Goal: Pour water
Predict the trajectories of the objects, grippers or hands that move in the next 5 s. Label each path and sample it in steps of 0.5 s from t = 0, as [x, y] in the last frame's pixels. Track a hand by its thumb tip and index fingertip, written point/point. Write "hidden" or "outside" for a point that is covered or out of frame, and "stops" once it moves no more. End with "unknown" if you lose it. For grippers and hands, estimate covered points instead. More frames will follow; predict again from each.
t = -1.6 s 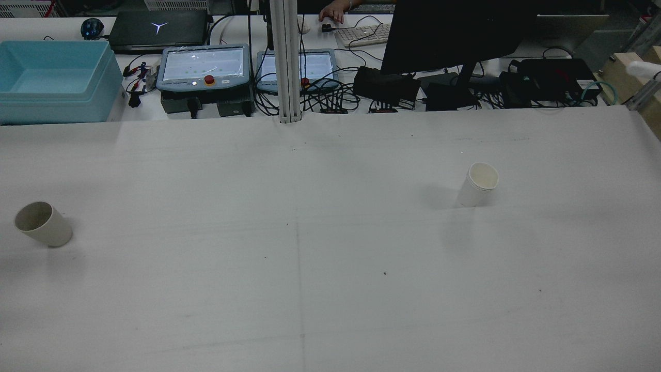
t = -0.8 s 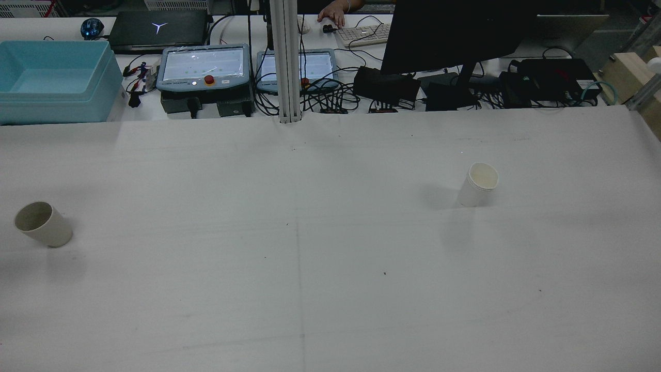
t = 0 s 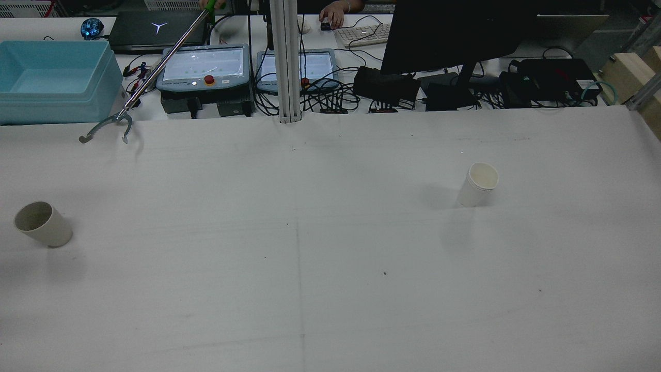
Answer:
left robot hand: outside outside outside outside outside outside [5, 263]/[16, 180] [14, 261]/[31, 180] [23, 259]/[45, 179] [32, 255]/[51, 175] [37, 253]/[54, 175]
human hand: [342, 25]/[335, 28] [323, 25]/[315, 30] [311, 24]/[303, 31] stops

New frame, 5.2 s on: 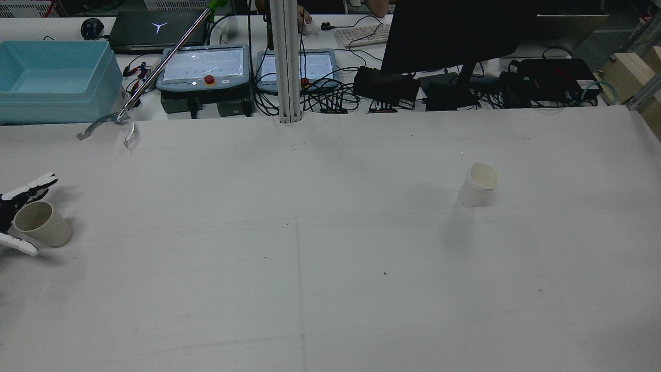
beige paper cup: [43, 224] [43, 224] [43, 224] [44, 224] [41, 223] [43, 214] [40, 212] [36, 211] [29, 215] [21, 219] [19, 221]
left robot hand: [37, 253]/[55, 175] [39, 252]/[57, 174] [44, 255]/[62, 176] [50, 254]/[65, 181] [54, 240]/[71, 187] [59, 229]/[75, 178] [56, 227]/[74, 175] [53, 226]/[72, 173] [45, 230]/[65, 177] [36, 235]/[57, 181] [33, 237]/[54, 183]
right robot hand: outside outside outside outside outside [616, 73]/[655, 10] [573, 108]/[606, 48] [532, 141]/[561, 83] [519, 161]/[553, 103] [500, 178]/[533, 124] [493, 183]/[522, 132]

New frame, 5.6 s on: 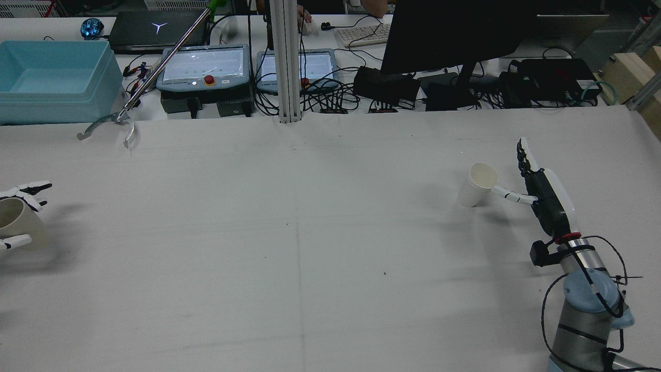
beige paper cup: [18, 222] [16, 225] [12, 228] [10, 229] [9, 229] [9, 230] [15, 227] [38, 214] [107, 205] [198, 209] [259, 221]
white paper cup: [478, 185] [478, 185] [477, 184] [477, 184] [475, 183] [476, 183] [479, 174] [487, 135] [491, 107] [483, 90] [428, 104]
left robot hand: [31, 239]/[52, 184] [29, 241]/[50, 186] [25, 244]/[46, 189] [24, 244]/[44, 190] [23, 245]/[43, 190] [23, 245]/[43, 190] [28, 243]/[49, 188] [54, 232]/[75, 177] [122, 224]/[143, 171] [212, 231]/[233, 178] [272, 245]/[293, 191]
right robot hand: [493, 187]/[522, 137] [479, 189]/[512, 140] [472, 188]/[506, 141] [464, 192]/[494, 145] [455, 194]/[479, 150] [456, 193]/[482, 150] [457, 181]/[478, 137] [461, 143]/[485, 94] [461, 118]/[487, 66] [449, 105]/[476, 46] [400, 123]/[420, 49]

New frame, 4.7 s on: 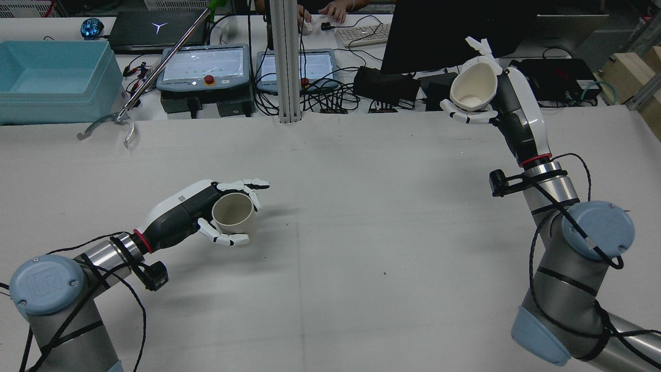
beige paper cup: [236, 215] [273, 224] [280, 221] [288, 218] [269, 207] [243, 195] [141, 188] [50, 195] [0, 200] hidden hidden
white paper cup: [475, 86] [399, 117] [377, 139] [355, 162] [353, 202] [357, 247] [362, 255] stops
left robot hand: [249, 239]/[270, 185] [286, 248]/[306, 194] [293, 244]/[313, 189] [301, 240]/[321, 185] [282, 229]/[302, 174] [255, 216]/[275, 162] [155, 205]/[173, 154] [57, 206]/[68, 155] [1, 208]/[7, 158] outside outside
right robot hand: [441, 102]/[467, 38] [375, 137]/[390, 57] [357, 168]/[365, 69] [338, 200]/[339, 81] [369, 168]/[375, 63] [414, 118]/[429, 38] [450, 97]/[472, 17] [464, 94]/[485, 14] [468, 95]/[489, 16] [468, 95]/[489, 16] [470, 93]/[491, 9]
human hand: [311, 21]/[303, 29] [312, 19]/[304, 28] [325, 21]/[317, 27] [338, 23]/[331, 27] stops

